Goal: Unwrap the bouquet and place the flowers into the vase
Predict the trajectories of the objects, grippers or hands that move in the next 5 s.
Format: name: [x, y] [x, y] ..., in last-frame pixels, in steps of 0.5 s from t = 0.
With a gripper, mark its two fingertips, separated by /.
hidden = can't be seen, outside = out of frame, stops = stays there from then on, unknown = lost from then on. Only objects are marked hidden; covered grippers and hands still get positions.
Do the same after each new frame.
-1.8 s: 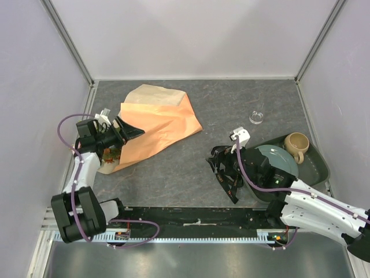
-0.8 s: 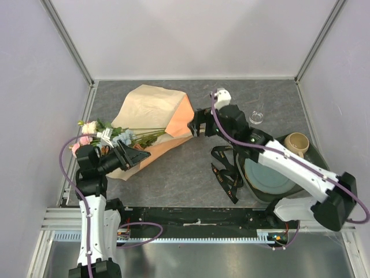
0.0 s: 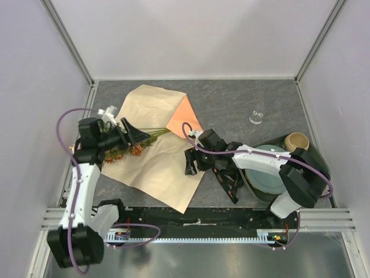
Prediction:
orange and tan wrapping paper: [155, 147] [155, 147] [159, 146] [162, 145] stops
cream rose stem: [128, 127] [128, 127] [128, 127] [128, 127] [128, 127] [128, 127] [128, 127] [128, 127] [128, 125] [129, 116] [136, 89]
robot's left gripper: [143, 140]/[150, 136] [170, 142]/[178, 137] [199, 124]/[207, 118] [222, 120]/[229, 113] [190, 114]/[201, 107] [151, 125]/[153, 114] [143, 127]/[143, 120] [140, 130]/[140, 126] [140, 130]/[140, 128] [137, 116]/[137, 116] [149, 97]/[149, 97]
robot's right gripper: [186, 173]/[197, 168] [197, 145]/[212, 139] [212, 142]/[229, 136] [219, 142]/[236, 137] [219, 143]/[237, 138] [217, 143]/[235, 137] [219, 142]/[237, 137] [219, 142]/[237, 137] [219, 142]/[238, 137] [219, 142]/[237, 137] [214, 143]/[232, 137]

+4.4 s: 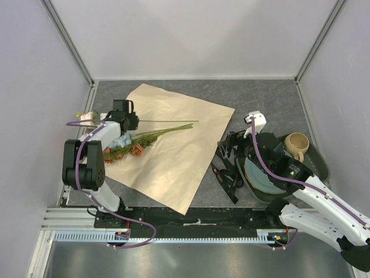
cream rose stem: [128, 120] [132, 86] [176, 118] [176, 121] [176, 121] [218, 85] [273, 37] hidden hidden hidden [296, 24]
robot's left gripper: [137, 120]/[137, 120] [145, 93]/[145, 93] [179, 144]/[179, 144] [179, 148]/[179, 148] [179, 149]/[179, 149] [174, 142]/[180, 152] [170, 143]/[177, 153] [172, 147]/[180, 157] stops
robot's right gripper: [219, 142]/[237, 137] [216, 143]/[234, 137] [193, 142]/[204, 133] [178, 137]/[182, 133] [171, 137]/[172, 136] [183, 124]/[183, 124] [260, 46]/[260, 46] [288, 19]/[288, 19] [304, 16]/[304, 16] [299, 20]/[299, 20] [294, 33]/[294, 33]

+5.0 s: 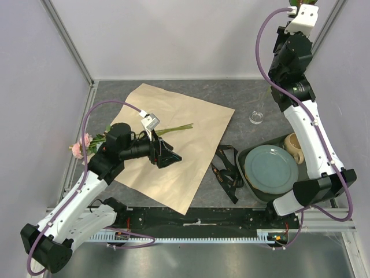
cream rose stem: [296, 23] [291, 32] [286, 40] [282, 48] [282, 49] [279, 48] [277, 50] [282, 51] stops
robot's left gripper: [174, 148]/[181, 157] [174, 148]/[181, 157] [174, 148]/[182, 157] [174, 148]/[182, 157] [174, 148]/[182, 157] [174, 148]/[182, 157] [174, 148]/[182, 157] [175, 149]/[183, 157] [171, 147]/[184, 146] [162, 143]/[165, 130] [162, 132]/[161, 121]
robot's right gripper: [294, 31]/[294, 31] [289, 50]/[289, 50] [284, 53]/[284, 53] [278, 60]/[278, 60] [277, 61]/[278, 61] [273, 62]/[282, 63] [276, 64]/[289, 67] [270, 80]/[288, 84] [208, 135]/[222, 133] [212, 145]/[226, 141] [215, 153]/[229, 147]

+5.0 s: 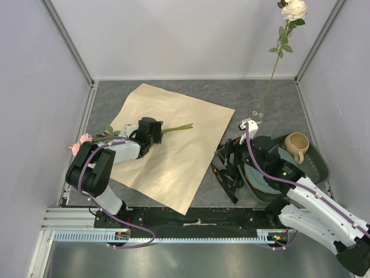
blue flower stem: [134, 141] [134, 141] [134, 141] [134, 139] [135, 136] [143, 121] [147, 126] [149, 132] stops
pink rose stem: [123, 140] [123, 140] [123, 140] [123, 138] [124, 136] [139, 118] [144, 119] [146, 122] stops
robot's left gripper: [162, 132]/[161, 122] [161, 132]/[160, 123] [161, 132]/[160, 125] [160, 130]/[160, 125] [161, 125]/[161, 125] [166, 115]/[166, 115] [158, 119]/[158, 119] [163, 131]/[169, 123] [169, 135]/[171, 128] [168, 129]/[169, 124] [168, 130]/[170, 122]
robot's right gripper: [215, 153]/[229, 147] [215, 154]/[228, 148] [215, 154]/[229, 148] [215, 155]/[229, 149] [216, 155]/[230, 149] [217, 151]/[232, 146] [205, 138]/[221, 133] [200, 136]/[215, 131] [206, 143]/[221, 137] [209, 145]/[224, 139] [209, 145]/[224, 139]

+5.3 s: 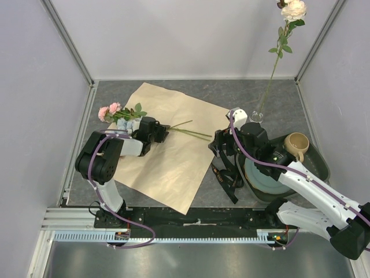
blue flower stem: [149, 131] [150, 125] [147, 113] [148, 102] [167, 106] [174, 108] [188, 98] [239, 78] [305, 56] [338, 41] [333, 41]
robot's left gripper: [168, 131]/[169, 126] [168, 128]/[169, 127] [163, 115]/[163, 115] [170, 108]/[170, 108] [181, 132]/[181, 132] [181, 137]/[181, 137] [181, 136]/[182, 138] [175, 136]/[178, 144] [174, 140]/[178, 148] stops
robot's right gripper: [209, 145]/[224, 139] [210, 146]/[225, 139] [210, 146]/[225, 140] [198, 135]/[214, 127] [179, 130]/[187, 122] [174, 122]/[178, 119] [178, 120]/[178, 120] [258, 73]/[258, 73] [345, 60]/[345, 60] [337, 46]/[337, 46] [332, 46]/[332, 46]

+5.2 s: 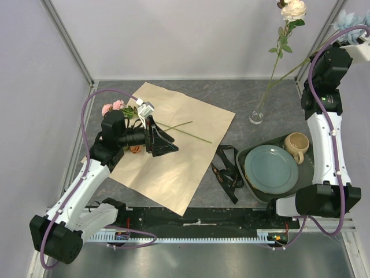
blue flower stem: [332, 42] [325, 39] [324, 39] [323, 39] [321, 38] [313, 41] [306, 45] [303, 51] [299, 57] [296, 59] [294, 60]
robot's right gripper: [329, 46]/[329, 46] [319, 45]/[319, 45] [319, 46]/[319, 46] [322, 44]/[322, 44] [316, 45]/[316, 45] [298, 59]/[298, 59] [288, 65]/[288, 65] [283, 71]/[283, 71] [282, 76]/[282, 76] [279, 78]/[281, 79] [276, 77]/[287, 84]

